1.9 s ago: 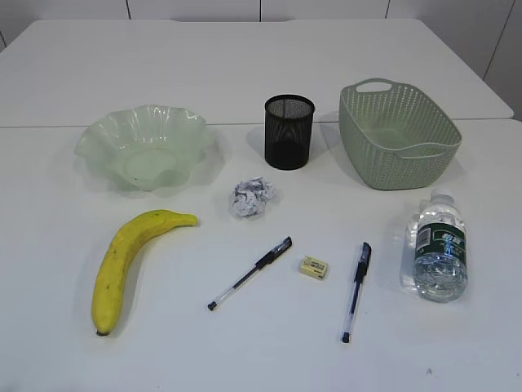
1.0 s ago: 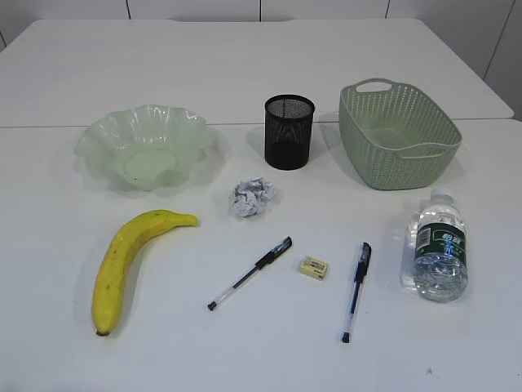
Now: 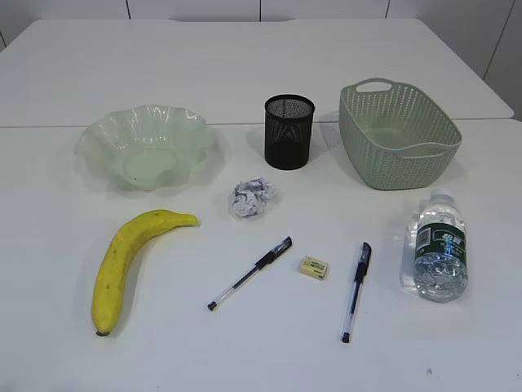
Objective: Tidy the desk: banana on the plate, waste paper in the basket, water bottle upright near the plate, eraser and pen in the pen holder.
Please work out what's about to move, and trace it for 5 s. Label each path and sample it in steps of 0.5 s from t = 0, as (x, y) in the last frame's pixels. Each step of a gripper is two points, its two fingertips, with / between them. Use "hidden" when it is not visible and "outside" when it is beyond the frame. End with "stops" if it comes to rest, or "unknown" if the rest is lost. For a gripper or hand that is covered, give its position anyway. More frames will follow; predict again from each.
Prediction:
robot's left gripper: outside outside outside outside outside outside outside outside/(32, 104) (27, 139)/(64, 151) (98, 165)/(130, 181) (102, 195)/(132, 212)

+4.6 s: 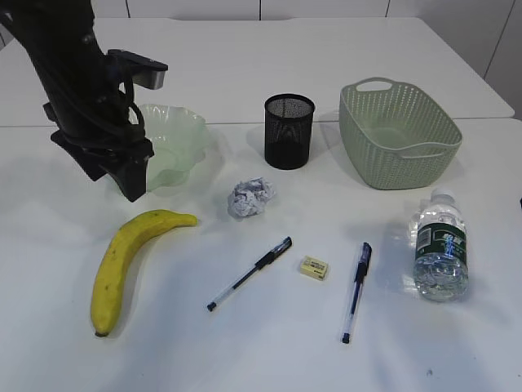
yellow banana: (127, 255) (127, 255) (127, 255) (127, 255) (127, 255) (123, 258) (118, 262) (122, 263) (137, 256) (158, 209) (180, 150)
robot's left gripper: (102, 175)/(133, 191) (103, 205)/(133, 222) (107, 230)/(135, 247) (108, 237)/(136, 254) (109, 245)/(136, 262) (113, 246)/(134, 259) (117, 247)/(132, 256) (120, 248)/(135, 257) (132, 252)/(148, 259) (165, 195)/(181, 200) (178, 144)/(195, 148)

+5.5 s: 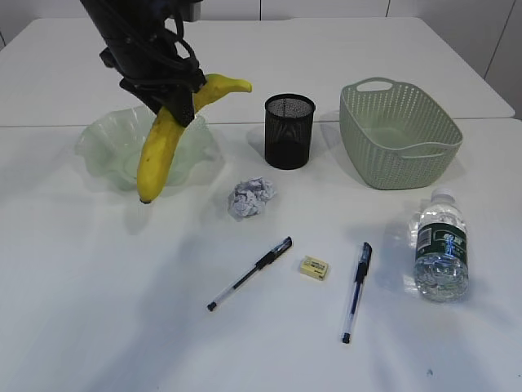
yellow banana: (173, 124) (170, 89) (160, 50) (133, 37) (129, 48) (134, 72) (139, 91) (141, 103) (142, 114) (150, 125) (148, 139)
robot's left gripper: (171, 114)/(188, 119) (167, 77)/(183, 85) (161, 33)/(177, 44) (122, 15)/(140, 22) (116, 22)/(136, 27) (124, 66)/(142, 69) (116, 83)/(134, 84) (127, 98)/(144, 95) (130, 110)/(148, 107) stops

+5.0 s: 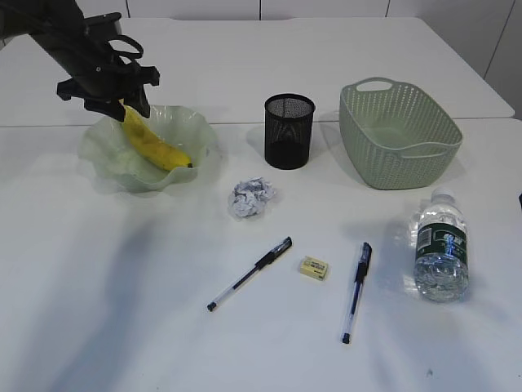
robot's left gripper: (129, 113)/(149, 109) (117, 112)/(138, 111) (101, 54)/(123, 53) (78, 23)/(102, 24) outside outside outside outside stops
robot's right gripper: outside (499, 195)/outside (465, 195)/(514, 198) (435, 157)/(479, 156) (391, 155)/(430, 152) (337, 140)/(373, 135) (300, 155)/(335, 150) (295, 169)/(330, 164) (287, 166)/(322, 163) (282, 175)/(316, 173) (274, 174)/(309, 173)

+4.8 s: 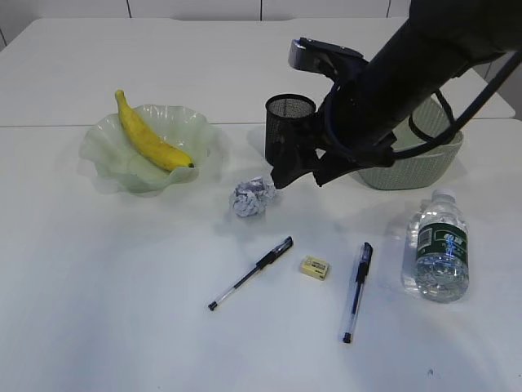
robot's right gripper: (276, 181)/(310, 179) (274, 168)/(308, 167) (272, 177)/(306, 176) (252, 159)/(284, 161) (245, 172)/(277, 170) (240, 162)/(271, 154) (243, 172)/(271, 160) (240, 182)/(260, 167) (244, 190)/(263, 174) stops

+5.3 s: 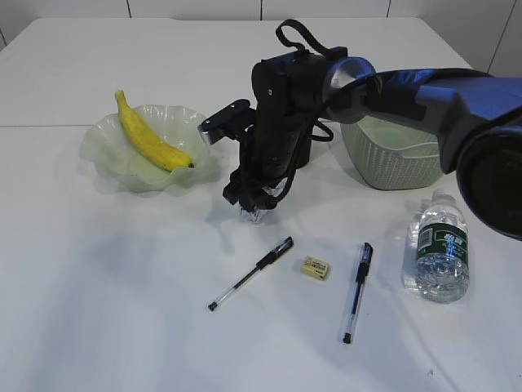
crumpled paper ball: (256, 203) (258, 203) (259, 199) (259, 185) (259, 170) (264, 133) (295, 108) (337, 87) (387, 78) (398, 84) (395, 92)
robot's right gripper: (248, 205)/(264, 190) (255, 200)/(261, 194) (260, 198)/(262, 196) (259, 176)/(261, 175) (258, 164)/(260, 163) (264, 126)/(266, 124) (293, 101)/(295, 100) (341, 82)/(344, 81) (392, 74)/(395, 73) (402, 79)/(404, 78) (397, 102)/(400, 102)

